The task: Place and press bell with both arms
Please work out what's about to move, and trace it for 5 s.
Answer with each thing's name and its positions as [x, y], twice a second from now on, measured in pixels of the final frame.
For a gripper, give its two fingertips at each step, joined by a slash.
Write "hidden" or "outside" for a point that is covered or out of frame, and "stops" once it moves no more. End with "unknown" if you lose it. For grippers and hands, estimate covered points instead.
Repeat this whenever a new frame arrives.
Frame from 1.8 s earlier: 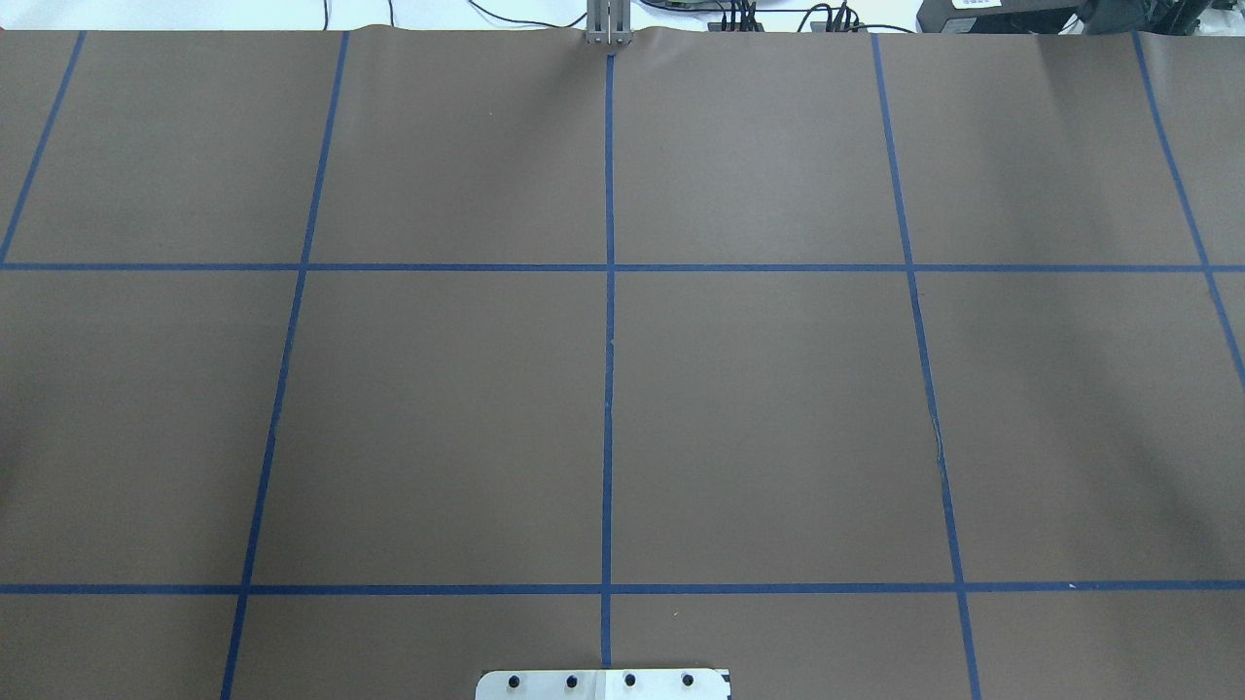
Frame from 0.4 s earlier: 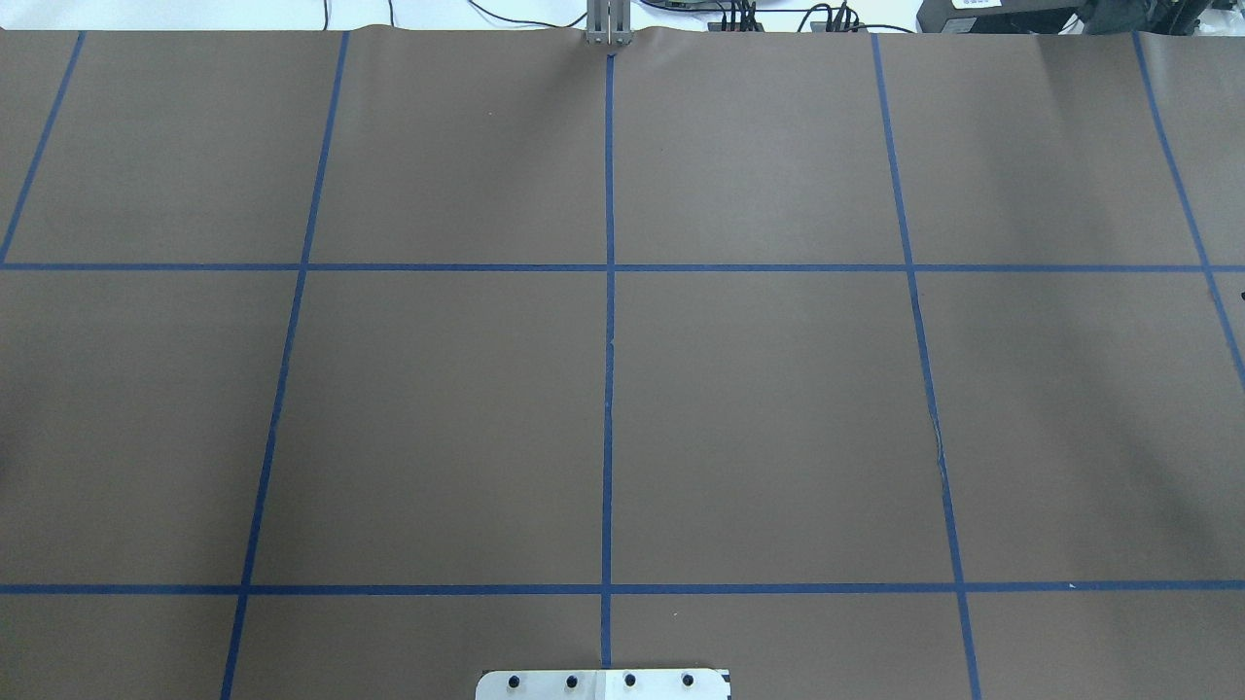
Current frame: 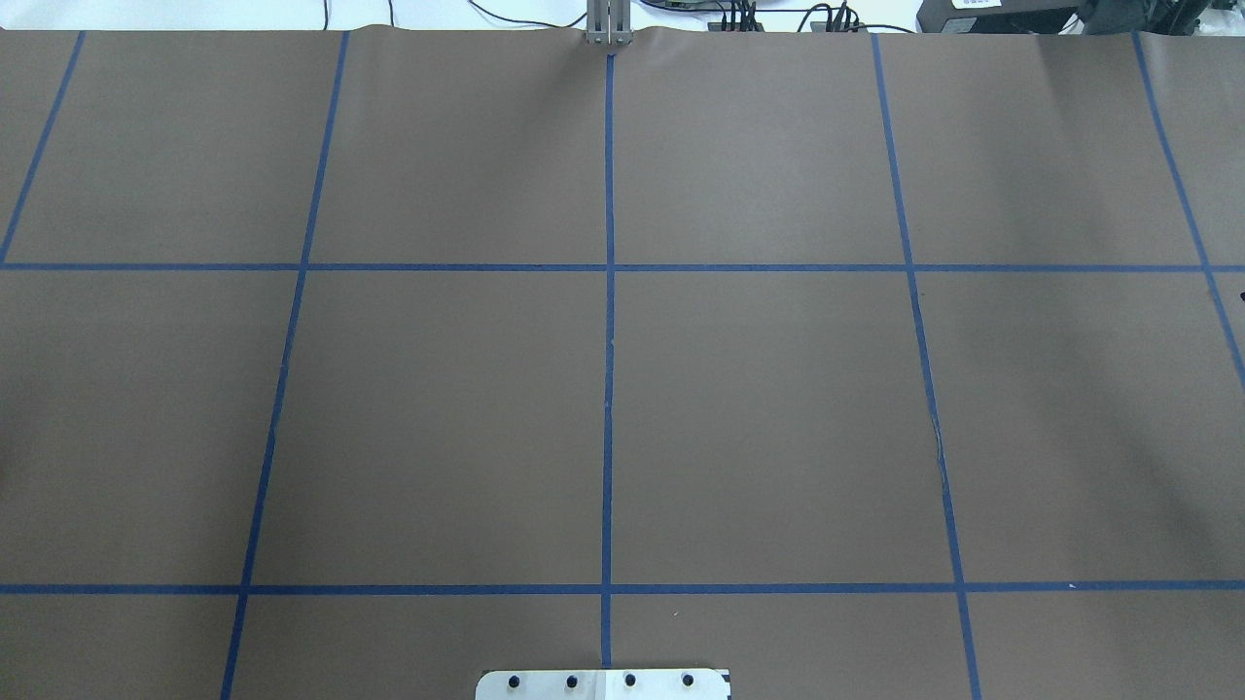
light blue bell: hidden hidden hidden hidden [109, 387] [225, 371] [444, 343] [558, 340] [590, 343] [599, 348] [606, 353]
robot's left gripper: outside outside outside outside outside/[42, 457] [214, 352]/[267, 357] [420, 341]/[475, 344] [542, 337]/[593, 335] [564, 341]/[614, 339] [575, 345]/[625, 342] [580, 351]/[629, 349]
robot's right gripper: outside outside outside outside [1228, 298]/outside [1191, 280]/outside [1178, 267]/outside stops

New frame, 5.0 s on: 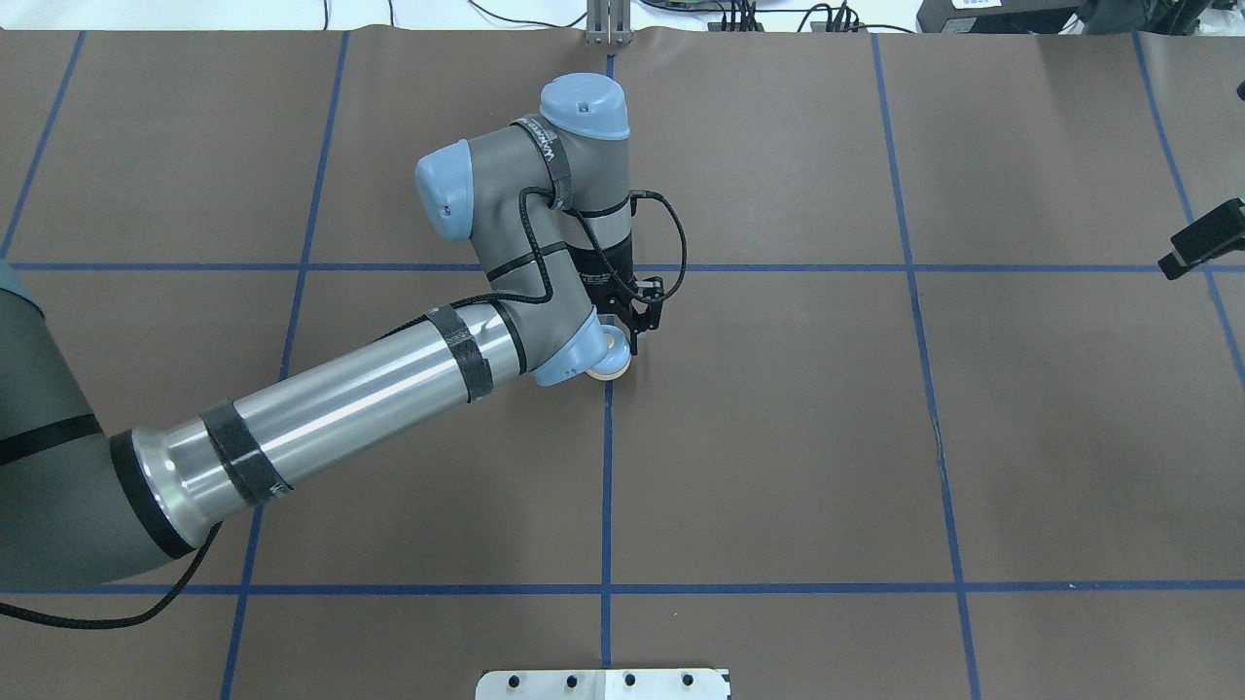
robot's left gripper: [580, 352]/[629, 350] [580, 355]/[633, 354] [578, 352]/[640, 350] [579, 312]/[646, 306] [447, 287]/[514, 282] [260, 305]/[326, 308] [210, 311]/[279, 315] stops
robot's right gripper: [1177, 267]/outside [1176, 268]/outside [1176, 267]/outside [1116, 259]/[1198, 242] [897, 291]/[980, 286] [694, 363]/[775, 365] [619, 372]/[657, 376] [622, 365]/[622, 365] [608, 347]/[608, 347] stops

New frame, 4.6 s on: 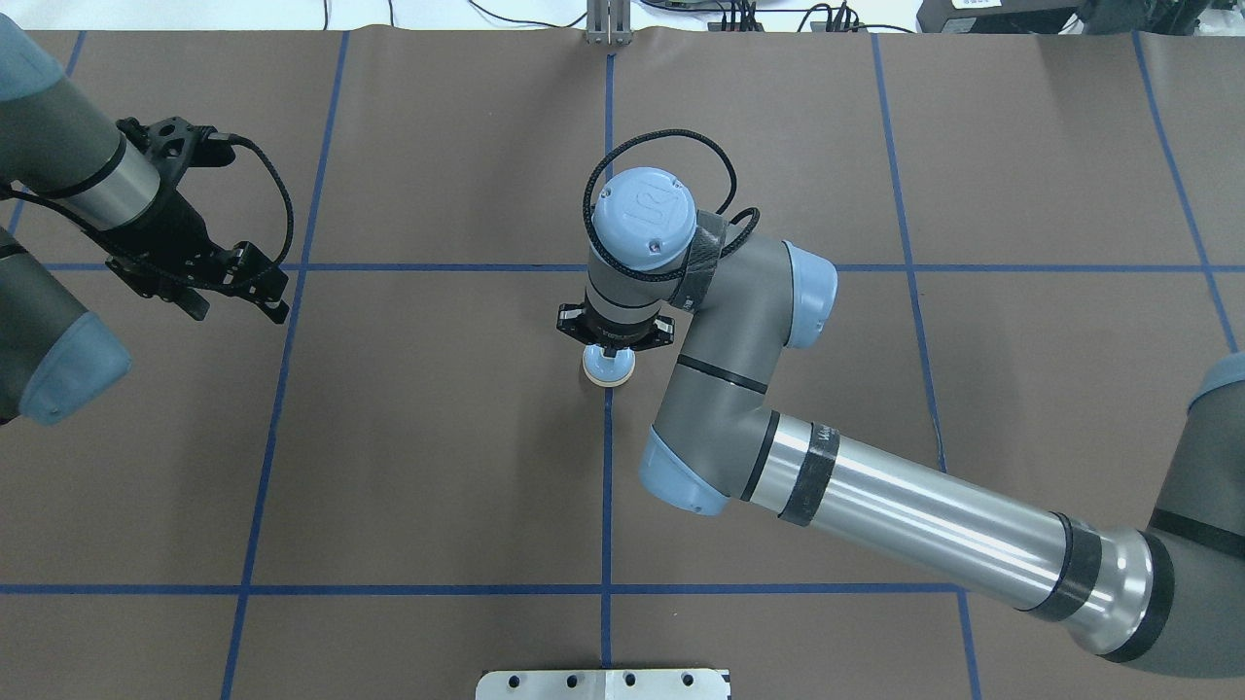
robot's left gripper: [207, 313]/[281, 317] [208, 313]/[281, 316] [201, 310]/[275, 313] [116, 303]/[189, 311] outside outside outside outside outside outside outside
robot's right gripper: [612, 348]/[612, 348] [615, 335]/[615, 335] [741, 317]/[741, 317] [962, 291]/[1005, 292] [1203, 282]/outside outside outside outside outside outside outside

